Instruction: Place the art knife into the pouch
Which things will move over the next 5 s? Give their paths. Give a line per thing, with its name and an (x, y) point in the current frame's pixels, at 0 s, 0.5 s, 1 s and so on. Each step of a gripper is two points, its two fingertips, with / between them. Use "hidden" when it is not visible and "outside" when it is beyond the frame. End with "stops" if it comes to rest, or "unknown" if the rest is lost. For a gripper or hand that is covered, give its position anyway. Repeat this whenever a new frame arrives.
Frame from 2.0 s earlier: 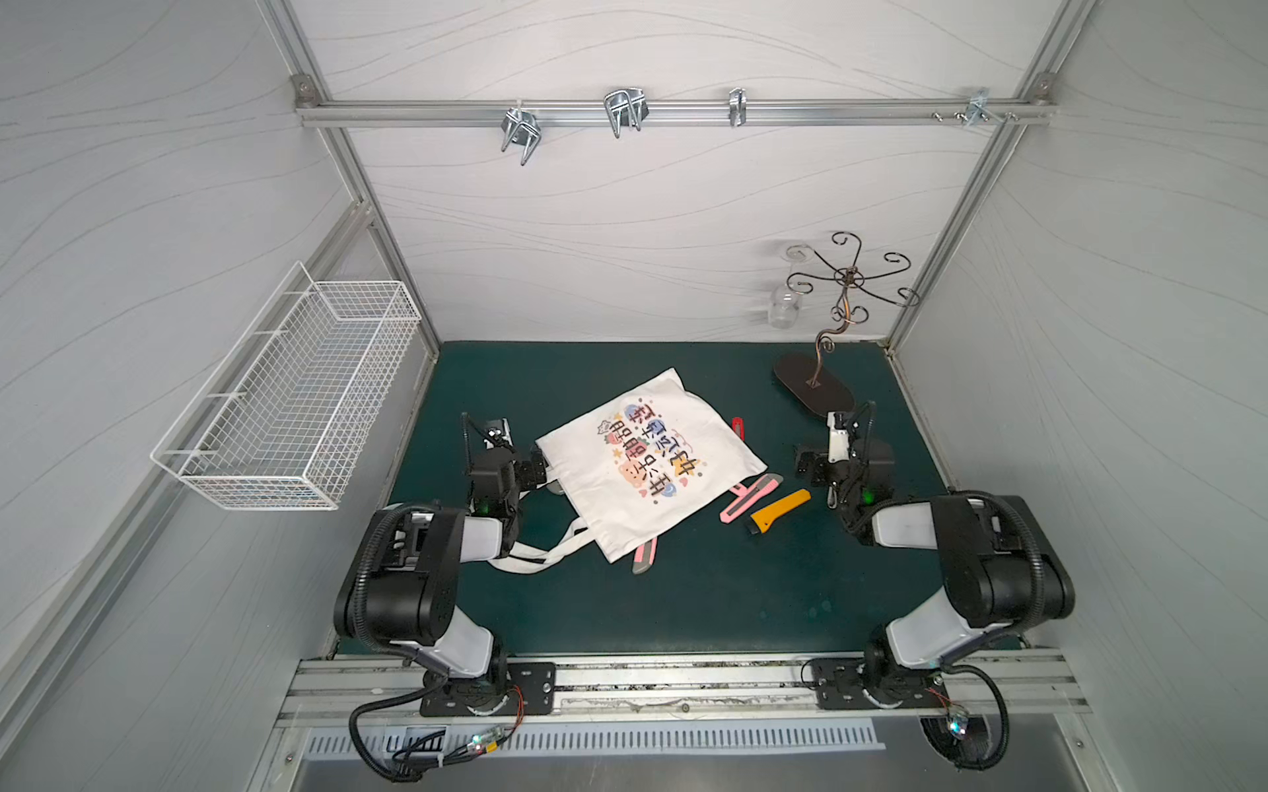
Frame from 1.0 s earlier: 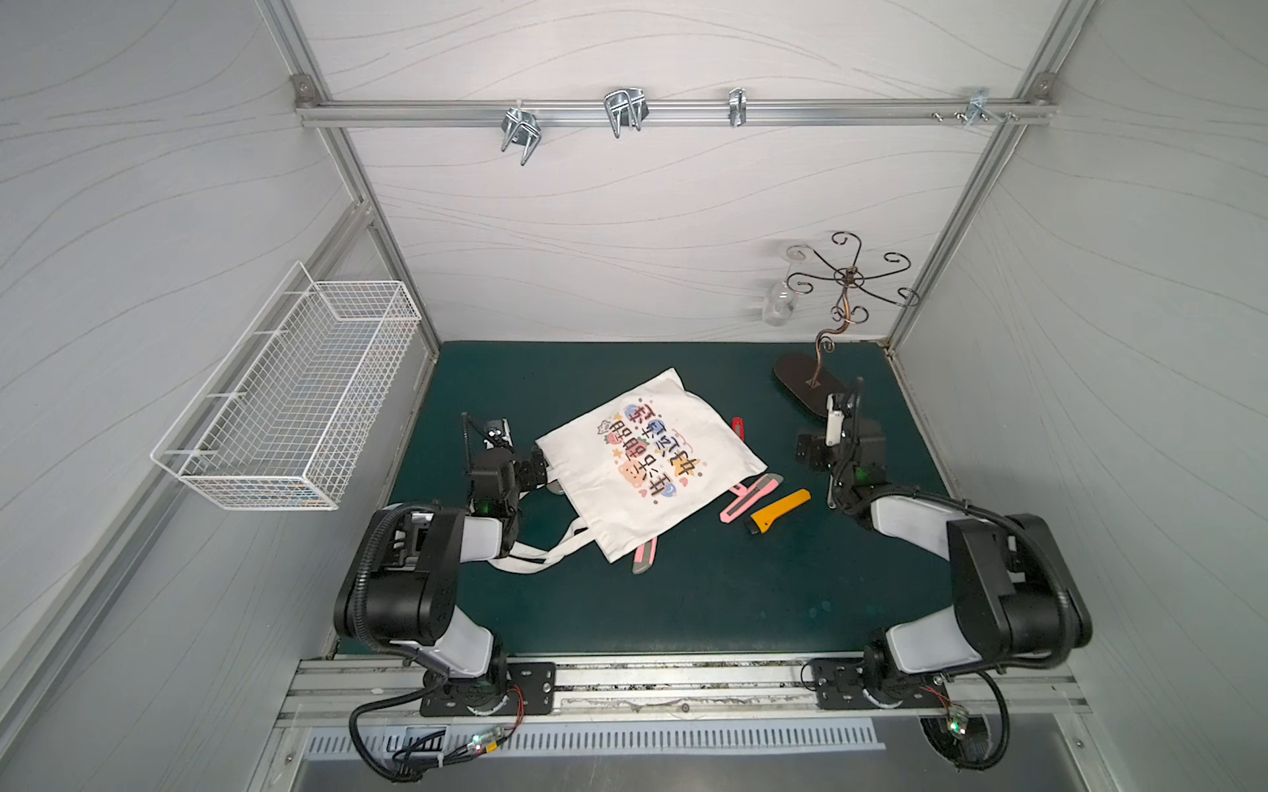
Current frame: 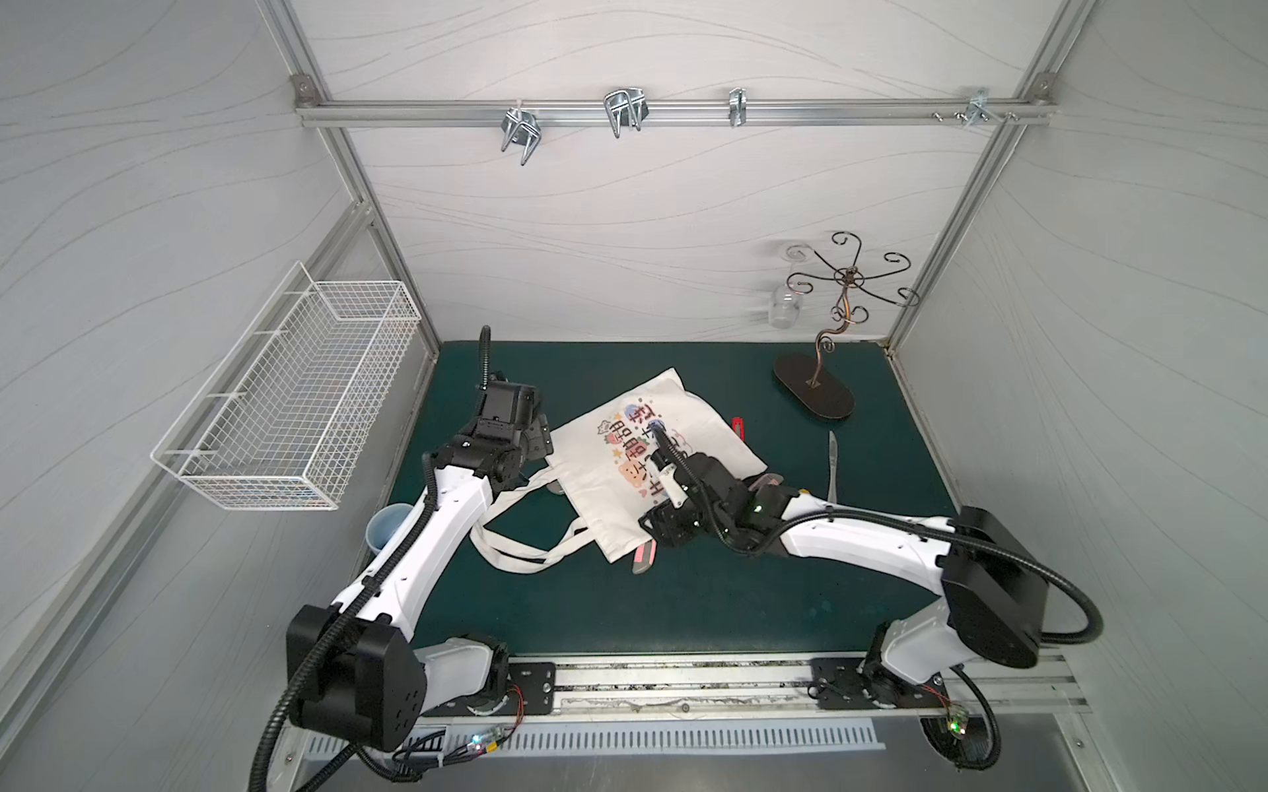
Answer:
robot's left gripper: (495, 440)/(537, 431) (494, 455)/(530, 437) (485, 459)/(513, 432) (484, 465)/(509, 435) (484, 460)/(508, 431) (484, 459)/(507, 428) (475, 439)/(499, 409) stops
robot's right gripper: (641, 519)/(668, 501) (576, 569)/(593, 545) (538, 573)/(550, 550) (518, 583)/(527, 563) (521, 580)/(530, 560) (532, 562)/(532, 562) (576, 488)/(576, 488) (582, 473)/(582, 473) (587, 481)/(588, 481) (589, 495)/(599, 485) (555, 540)/(565, 525)

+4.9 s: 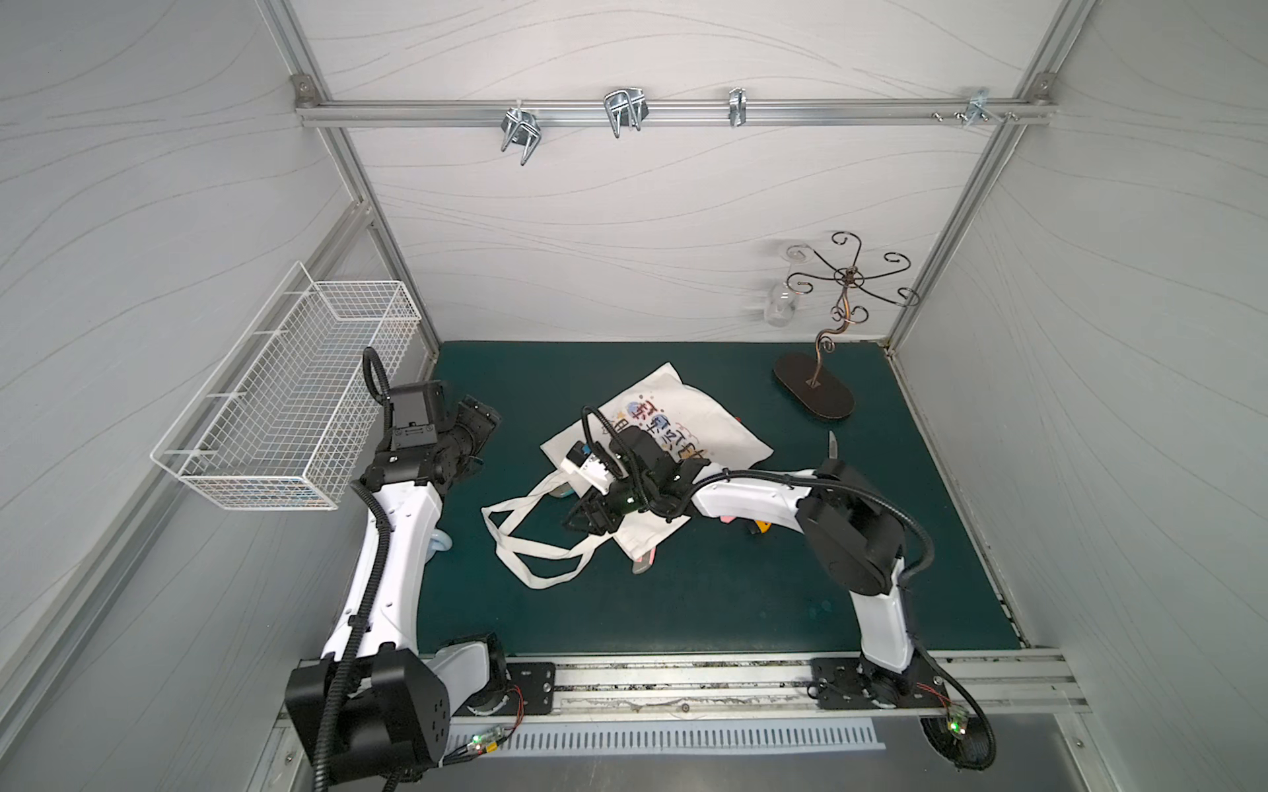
robot's left gripper: (469, 444)/(491, 412) (467, 449)/(489, 417) (467, 450)/(490, 418) (467, 454)/(490, 422) (465, 449)/(487, 416) (464, 437)/(486, 405) (485, 439)/(510, 411) (534, 468)/(554, 446) (569, 479)/(588, 461) (583, 480)/(597, 467) (597, 481)/(598, 481)
robot's right gripper: (562, 524)/(571, 510) (533, 554)/(542, 535) (529, 551)/(539, 531) (527, 552)/(527, 551) (554, 530)/(554, 530) (614, 433)/(614, 433) (654, 457)/(654, 457) (666, 463)/(666, 463) stops

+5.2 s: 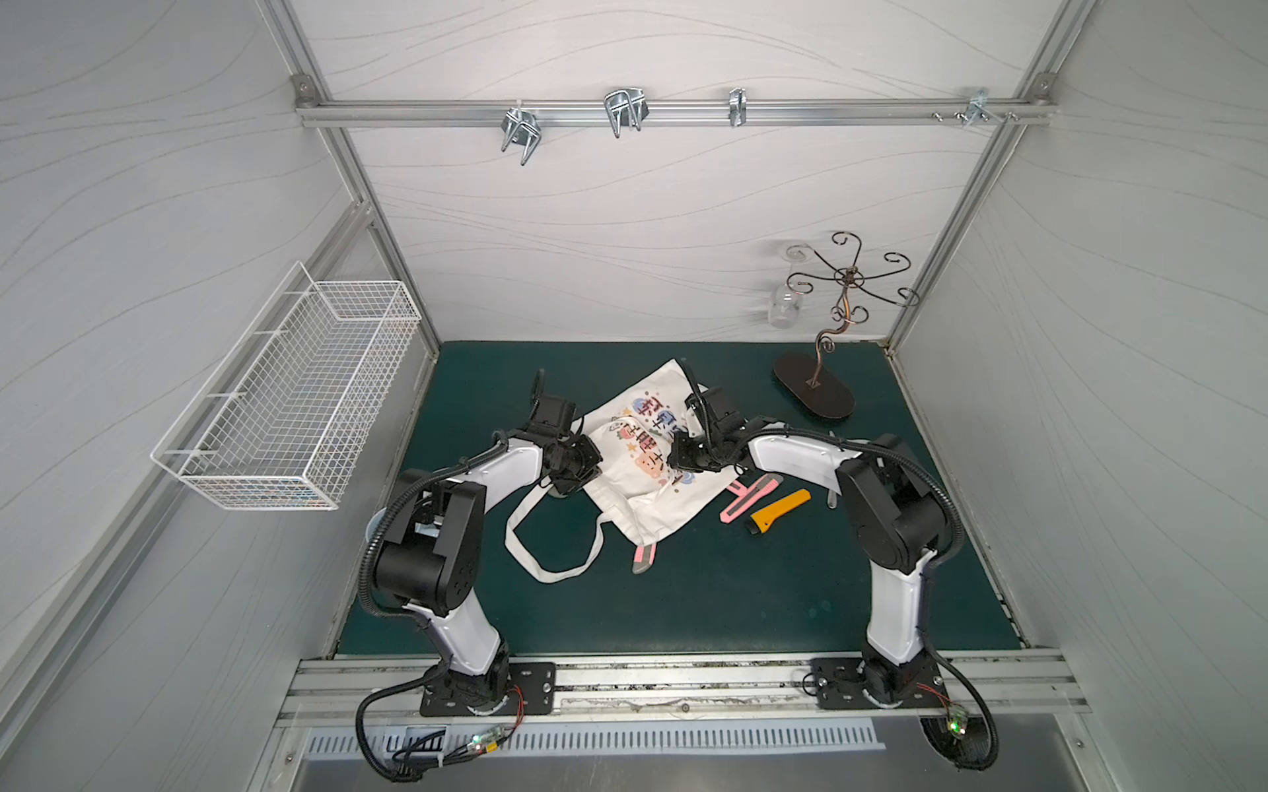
white printed tote pouch: (654, 455) (652, 442) (652, 442) (651, 441) (648, 437) (644, 434) (662, 428) (714, 418) (755, 411) (755, 416) (755, 422)
robot's left gripper: (601, 473)/(601, 473) (613, 420)/(614, 419) (613, 422)/(614, 422) (613, 422)/(614, 422) (613, 422)/(613, 422) (611, 421)/(611, 421) (558, 371)/(568, 360) (560, 411)/(571, 402) (587, 452)/(598, 447) (604, 497)/(616, 495) (616, 508)/(638, 502)
robot's right gripper: (668, 459)/(668, 460) (675, 419)/(706, 415) (629, 482)/(660, 465) (603, 460)/(634, 446) (615, 446)/(636, 438) (621, 433)/(622, 433) (652, 396)/(652, 396) (718, 339)/(718, 339) (757, 361)/(758, 362) (758, 368)/(758, 369) (758, 372)/(759, 373)

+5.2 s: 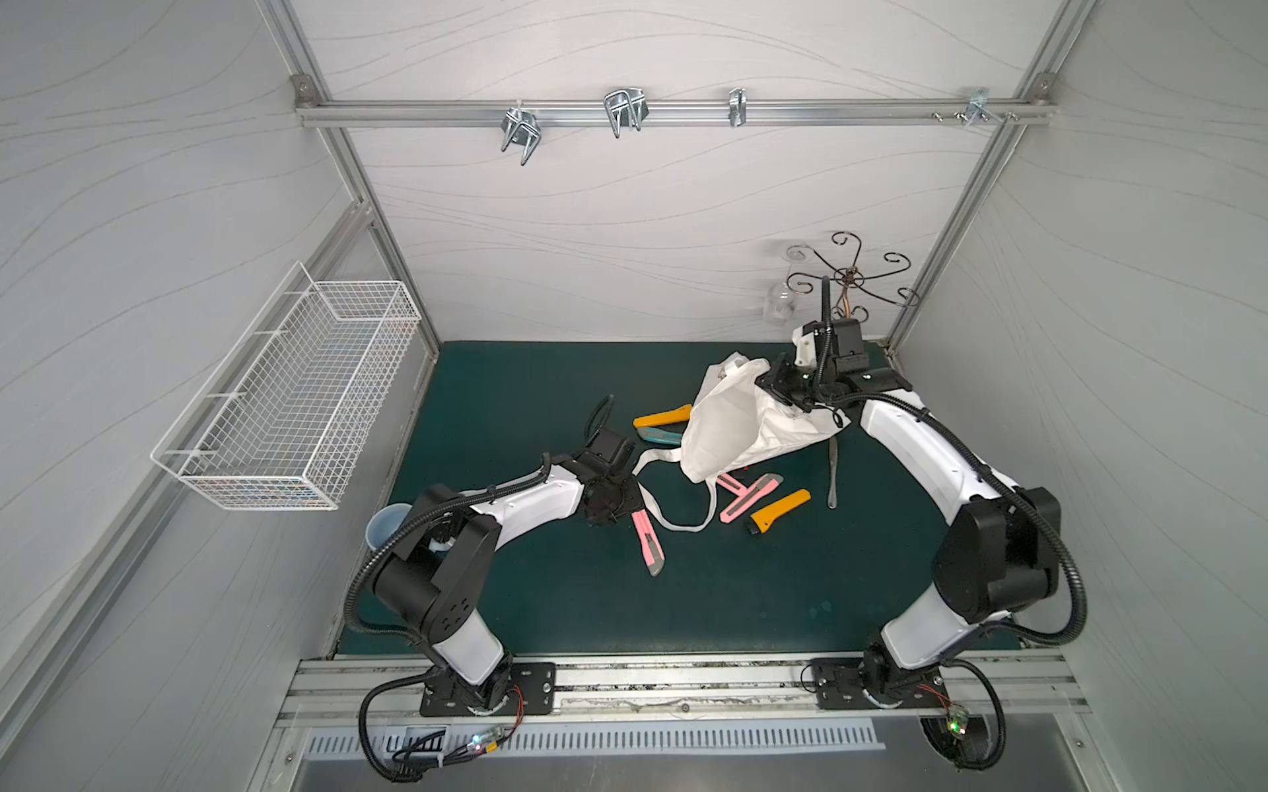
pink art knife: (646, 539) (647, 539) (649, 538) (651, 538) (655, 534) (654, 537) (654, 539) (650, 534) (661, 498) (684, 452) (708, 450)
robot's left gripper: (618, 512)/(642, 502) (628, 518)/(648, 508) (629, 525)/(646, 514) (635, 529)/(645, 521) (635, 533)/(648, 521) (638, 531)/(648, 522) (638, 531)/(650, 521) (635, 528)/(646, 520) (635, 485)/(647, 478) (667, 429)/(678, 422) (689, 430)/(700, 424)
robot's right gripper: (757, 380)/(757, 381) (752, 383)/(753, 384) (751, 387)/(752, 388) (757, 388)/(758, 388) (761, 395)/(762, 395) (760, 395)/(761, 395) (761, 396)/(762, 396) stops

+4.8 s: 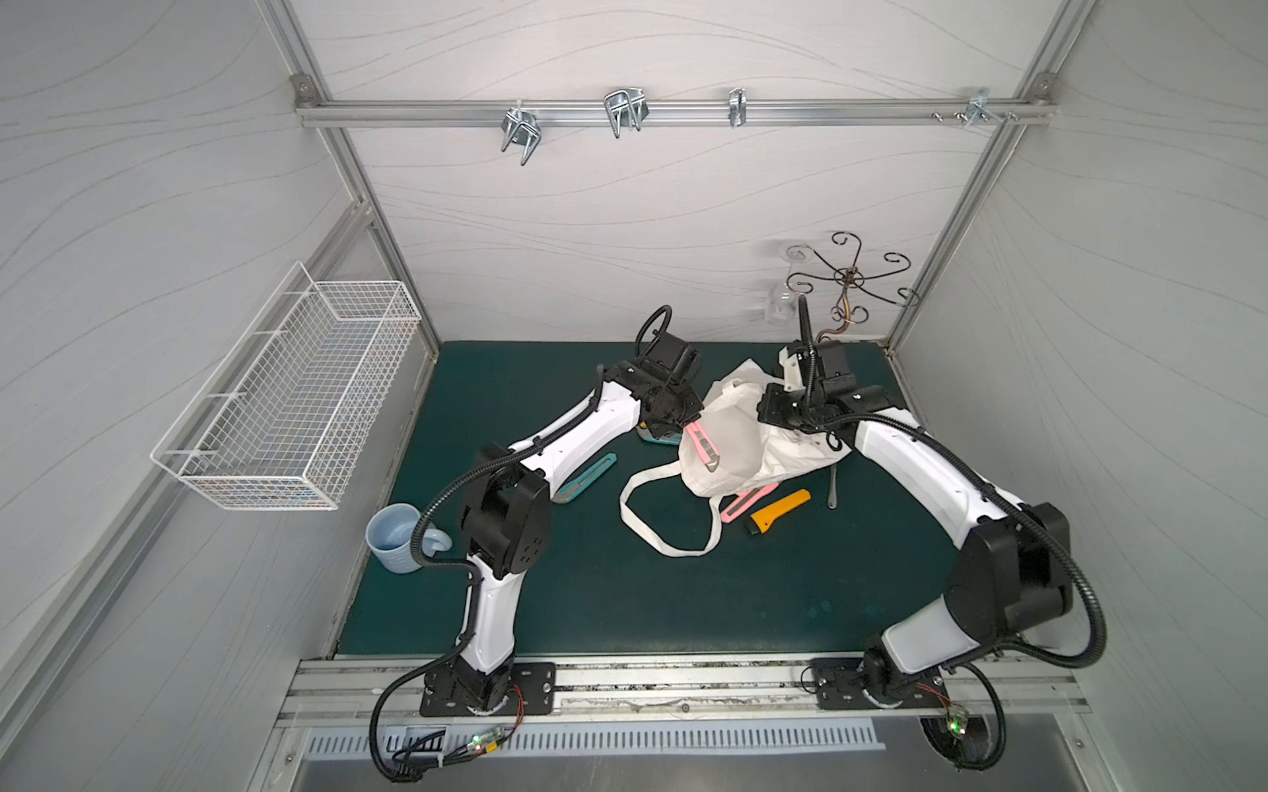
pink art knife: (701, 444) (717, 459) (737, 467) (743, 444) (713, 440) stops
robot's left gripper: (683, 423)/(694, 416) (702, 439)/(713, 433) (723, 447)/(734, 442) (741, 423)/(750, 420) (703, 413)/(718, 408) (591, 452)/(606, 442) (596, 461)/(605, 428) (602, 473)/(602, 441) (597, 480)/(597, 450) (595, 485)/(595, 456) (593, 487)/(593, 460)

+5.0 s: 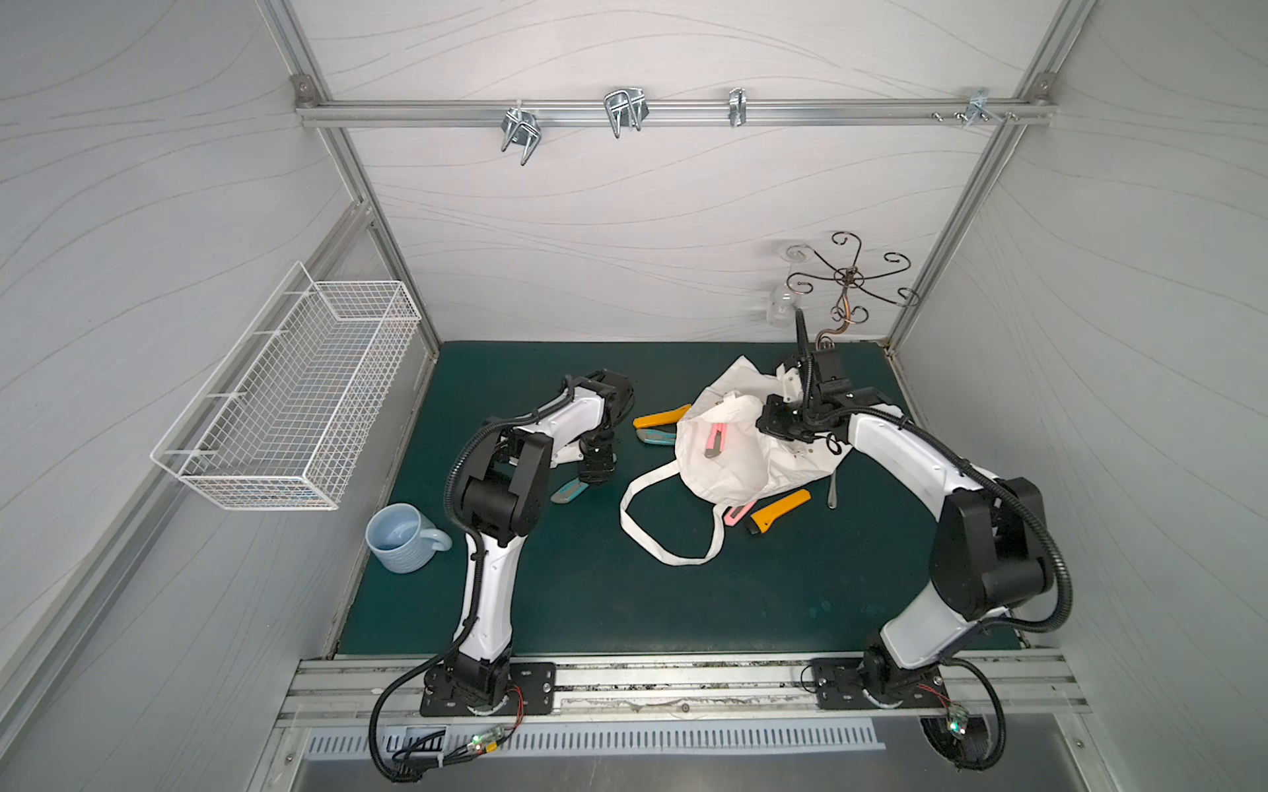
teal art knife: (584, 477) (584, 477) (583, 476) (584, 477) (584, 477) (584, 477) (588, 478) (626, 488) (669, 495) (713, 475) (719, 467)
robot's left gripper: (593, 487)/(593, 460) (582, 490)/(582, 475) (571, 476)/(579, 465) (578, 474)/(596, 468) (572, 487)/(595, 483) (577, 488)/(598, 480) (585, 484)/(596, 480) (603, 477)/(615, 477) (658, 494)/(671, 499) (710, 472)/(722, 477) (696, 439)/(724, 446)

